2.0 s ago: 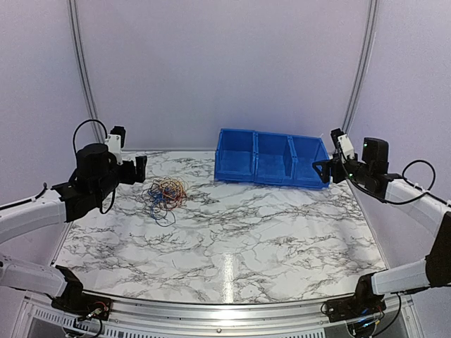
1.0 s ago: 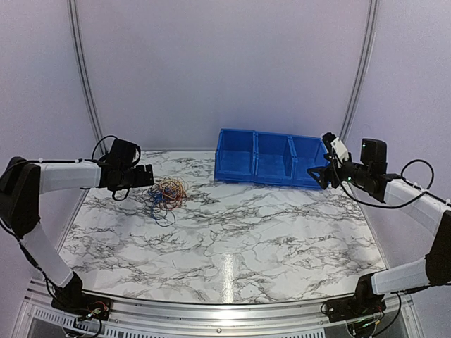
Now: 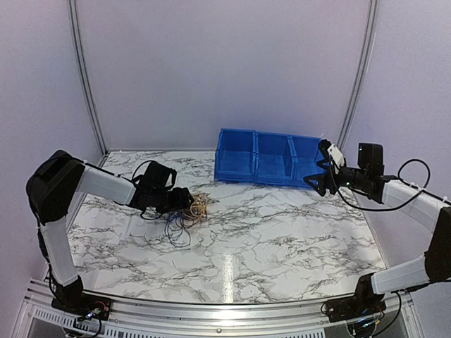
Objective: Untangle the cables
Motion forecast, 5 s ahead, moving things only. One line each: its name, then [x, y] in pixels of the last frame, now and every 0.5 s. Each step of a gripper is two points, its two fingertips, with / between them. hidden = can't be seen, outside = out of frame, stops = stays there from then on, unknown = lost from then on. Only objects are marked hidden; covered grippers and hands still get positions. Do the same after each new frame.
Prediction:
yellow cable: [195, 206] [205, 224] [210, 232] [210, 231] [209, 227] [208, 216] [215, 201] [225, 194] [227, 210] [223, 217] [222, 217]
yellow cable: [194, 206] [204, 223] [209, 230] [209, 230] [209, 228] [209, 226] stops
red cable: [190, 213] [204, 232] [209, 239] stops
red cable: [189, 211] [202, 229] [207, 237] stops
blue cable: [176, 224] [185, 241] [188, 248] [188, 248] [188, 248] [189, 248] [189, 249] [192, 245] stops
robot's left gripper: [176, 206]/[193, 202] [179, 205]/[198, 205] [163, 199]/[183, 201] [170, 208]/[190, 211] [193, 214]/[210, 221] [202, 221]/[212, 224] [204, 222]/[211, 223] [199, 217]/[202, 217] [197, 210]/[197, 210] [199, 213]/[200, 213] [194, 214]/[202, 216]
robot's right gripper: [304, 179]/[317, 164] [270, 203]/[272, 191] [227, 244]/[225, 229] [222, 232]/[222, 232] [214, 210]/[214, 210] [208, 174]/[208, 173] [239, 97]/[239, 97] [276, 93]/[276, 93] [313, 184]/[314, 181] [279, 224]/[281, 202] [245, 222]/[245, 201]

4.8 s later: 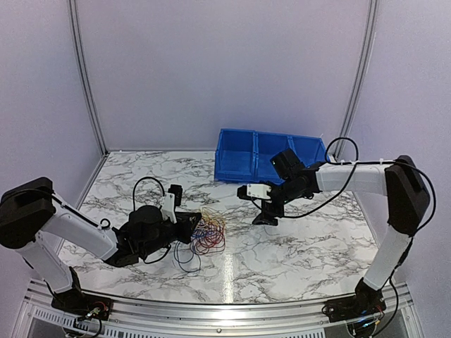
yellow cable: [223, 218] [222, 217] [222, 206] [228, 176] [235, 157] [243, 147] [245, 187] [251, 179] [245, 156] [208, 136] [170, 117]
robot's left gripper: [199, 215]/[200, 215] [182, 208]/[196, 208] [204, 203]/[219, 205] [215, 210]/[220, 210] [218, 207]/[227, 206] [192, 193]/[201, 191] [199, 173]/[199, 173] [202, 187]/[214, 191] [213, 202]/[220, 204] [217, 193]/[217, 193] [158, 43]/[159, 43]
robot's right gripper: [253, 223]/[254, 199] [242, 219]/[242, 218] [232, 172]/[232, 171] [239, 91]/[239, 91] [271, 55]/[271, 55] [289, 46]/[289, 46] [289, 151]/[289, 151] [298, 118]/[298, 118] [301, 75]/[301, 75] [293, 101]/[297, 95] [283, 135]/[289, 126]

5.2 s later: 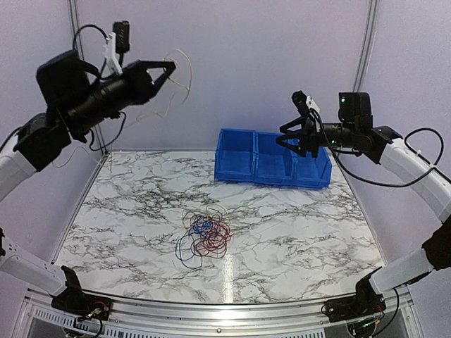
yellow cable: [151, 107] [209, 167] [225, 178] [227, 178] [228, 178] [228, 180] [226, 186] [227, 185] [228, 182] [222, 170] [217, 156]
robot's left gripper: [174, 66]/[174, 66] [217, 151]/[217, 151] [223, 153]/[223, 153] [226, 153]/[226, 153] [228, 156]/[228, 156] [229, 157]/[230, 158] [221, 170]/[226, 174] [225, 170]/[228, 171] [220, 161]/[228, 163] [187, 150]/[208, 147] [154, 151]/[177, 141]
robot's right gripper: [276, 140]/[280, 130] [260, 134]/[262, 124] [245, 163]/[243, 158] [232, 177]/[230, 166] [229, 168]/[226, 161] [229, 162]/[228, 161] [230, 165]/[230, 165] [231, 166]/[231, 166] [233, 166]/[233, 166] [236, 165]/[236, 165] [246, 151]/[246, 151]

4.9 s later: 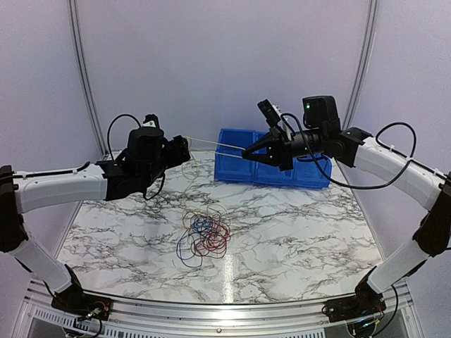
yellow cable: [206, 158] [269, 145] [268, 137] [296, 102] [332, 121] [316, 138] [312, 156] [309, 167] stops
robot's left gripper: [160, 150]/[183, 141] [94, 165]/[114, 152] [92, 177]/[112, 165] [96, 193]/[115, 182] [102, 197]/[120, 187] [110, 197]/[127, 187] [125, 179]/[141, 172] [145, 151]/[161, 148] [150, 165]/[165, 163] [159, 171]/[174, 173] [158, 171]/[173, 174]
robot's right gripper: [243, 155]/[243, 155] [281, 117]/[281, 117] [296, 97]/[296, 97] [334, 60]/[334, 60] [343, 65]/[343, 65] [335, 95]/[335, 95] [321, 140]/[321, 140] [309, 145]/[318, 144] [314, 154]/[321, 151] [245, 188]/[250, 178] [217, 208]/[219, 204]

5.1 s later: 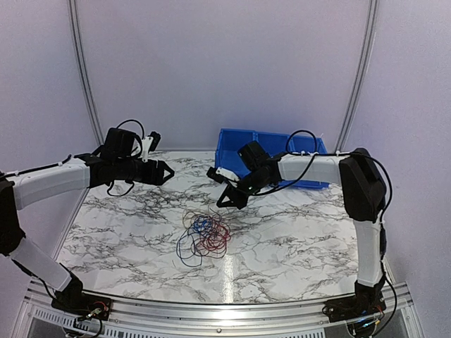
yellow cable: [206, 219] [215, 205] [217, 200] [223, 145] [246, 139] [287, 143] [311, 151] [310, 157] [308, 163] [309, 167] [310, 166]
red cable: [213, 233] [219, 225] stops
blue cable: [195, 237] [204, 223] stops
robot's left gripper: [159, 172]/[173, 174] [192, 193]/[207, 198] [208, 197]/[221, 196] [206, 208]/[216, 206] [200, 202]/[214, 200] [199, 160]/[216, 162] [182, 146]/[203, 154] [172, 165]/[192, 173] [167, 164]/[188, 170] [168, 164]/[188, 170] [170, 168]/[191, 174]
robot's right gripper: [219, 205]/[219, 205] [218, 187]/[218, 186] [218, 178]/[218, 178] [239, 59]/[239, 59] [257, 95]/[257, 95] [305, 101]/[305, 101] [323, 112]/[323, 112] [317, 134]/[317, 134] [310, 150]/[311, 150] [308, 157]/[313, 156] [308, 143]/[315, 140]

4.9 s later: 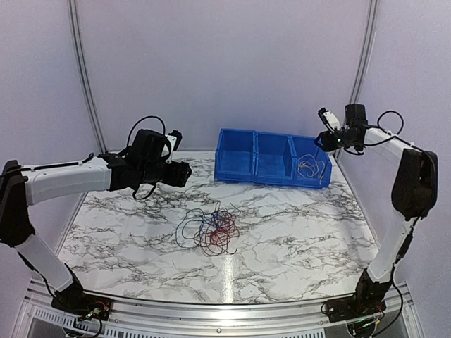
red cable: [216, 239] [216, 239] [216, 239] [215, 240] [204, 214] [193, 188] [191, 189] [196, 210] [195, 201] [200, 135] [194, 162]
red cable: [220, 227] [220, 227] [220, 227] [220, 227] [219, 227] [218, 227] [217, 227] [217, 227] [217, 226] [212, 225] [206, 225]
robot's left gripper: [169, 167]/[190, 172] [174, 175]/[193, 180] [170, 174]/[190, 179] [168, 172]/[188, 177] [165, 169]/[186, 174] [146, 156]/[169, 160] [126, 164]/[146, 163] [160, 178]/[175, 181] [182, 170]/[199, 171] [149, 193]/[166, 192] [128, 176]/[145, 171]
robot's right gripper: [314, 143]/[321, 140] [260, 167]/[264, 160] [224, 229]/[222, 218] [216, 250]/[214, 236] [205, 242]/[205, 241] [191, 186]/[191, 186] [194, 136]/[194, 136] [198, 174]/[198, 174] [191, 171]/[191, 171] [243, 63]/[243, 63] [222, 114]/[222, 114]

